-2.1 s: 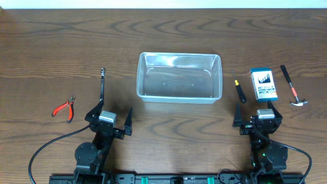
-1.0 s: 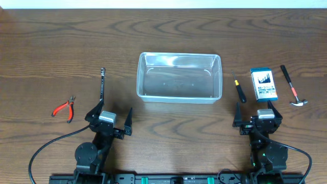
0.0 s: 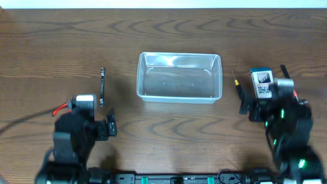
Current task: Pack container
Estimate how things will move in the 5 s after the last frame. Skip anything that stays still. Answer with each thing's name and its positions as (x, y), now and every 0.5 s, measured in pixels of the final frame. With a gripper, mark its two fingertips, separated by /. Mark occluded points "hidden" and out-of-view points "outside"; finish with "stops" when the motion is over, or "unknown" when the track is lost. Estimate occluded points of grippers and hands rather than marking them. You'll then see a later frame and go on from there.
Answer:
black and yellow screwdriver: (239, 88) (239, 88) (239, 88) (239, 88) (239, 88) (238, 89) (235, 89) (236, 87) (219, 75) (193, 65) (185, 83)
robot's right gripper: (243, 89)/(273, 91) (239, 83)/(269, 82) (231, 85)/(255, 82) (226, 89)/(249, 86) (225, 90)/(246, 87) (229, 90)/(240, 88) (233, 89)/(235, 89) (233, 87)/(235, 87) (243, 42)/(246, 41) (188, 70)/(188, 68) (185, 86)/(186, 85)

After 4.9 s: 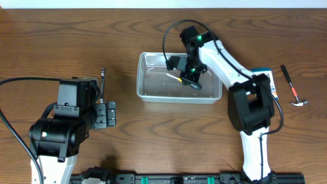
blue and white box: (264, 85) (264, 85) (264, 85) (264, 85) (264, 85) (264, 85) (263, 85) (261, 85) (258, 83) (212, 70) (183, 69)
robot's right gripper: (185, 84)/(185, 82) (182, 95)/(189, 79) (196, 60)/(216, 43) (271, 62)/(301, 60) (257, 80)/(281, 76) (252, 87)/(274, 82) (250, 87)/(271, 83) (251, 86)/(267, 83) (249, 86)/(264, 84) (209, 45)/(224, 34) (176, 86)/(180, 70)

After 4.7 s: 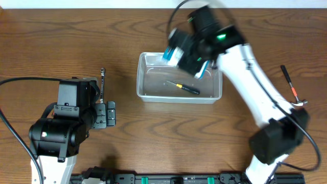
blue and white box: (186, 62) (181, 76) (178, 83) stops
robot's right gripper: (180, 71)/(188, 54) (176, 88)/(179, 73) (175, 93)/(182, 73) (209, 42)/(232, 20) (291, 64)/(322, 62) (287, 86)/(313, 87) (282, 94)/(306, 91) (280, 95)/(302, 92) (279, 95)/(300, 92) (282, 94)/(296, 93) (285, 94)/(293, 93)

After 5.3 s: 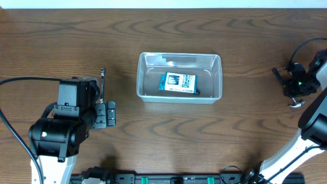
small claw hammer: (287, 89) (287, 89) (289, 83) (253, 48) (206, 37) (180, 67) (178, 69) stops
robot's left gripper: (79, 108)/(110, 108) (79, 108)/(110, 108) (79, 108)/(110, 108) (79, 108)/(110, 108) (79, 108)/(110, 108) (79, 108)/(110, 108) (79, 108)/(110, 108) (71, 87)/(105, 87) (83, 69)/(109, 70) (85, 84)/(109, 86) (90, 92)/(112, 94)
robot's right gripper: (286, 94)/(292, 93) (288, 94)/(290, 94) (289, 94)/(290, 94) (270, 36)/(271, 35) (182, 59)/(182, 58) (182, 72)/(182, 71) (181, 81)/(186, 67) (208, 41)/(230, 17) (278, 45)/(310, 46) (266, 68)/(293, 72) (265, 69)/(293, 73)

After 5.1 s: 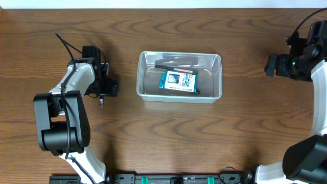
silver wrench: (102, 87) (102, 87) (102, 87) (103, 87) (104, 88) (105, 89) (109, 66) hidden hidden (157, 78) (157, 78)
robot's left gripper: (91, 91)/(113, 93) (94, 91)/(116, 93) (95, 93)/(117, 94) (101, 92)/(112, 93) (105, 92)/(107, 92) (106, 94)/(106, 94) (139, 58)/(140, 59) (163, 75)/(163, 75) (155, 70)/(161, 84) (129, 44)/(146, 67) (33, 75)/(66, 76)

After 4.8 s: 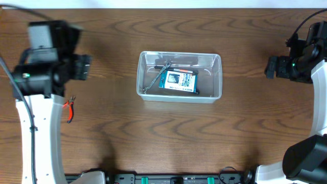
robot's left gripper: (45, 54)/(78, 63) (41, 90)/(72, 90) (51, 106)/(78, 103) (64, 113)/(88, 110) (66, 114)/(89, 110) (71, 112)/(83, 110) (74, 111)/(79, 110) (75, 110)/(77, 110) (78, 106)/(78, 106) (122, 57)/(123, 57) (173, 76)/(174, 76)
robot's right gripper: (266, 72)/(293, 75) (266, 72)/(294, 75) (266, 72)/(294, 75) (266, 73)/(293, 76) (266, 74)/(293, 77) (266, 74)/(293, 78) (265, 78)/(293, 81) stops

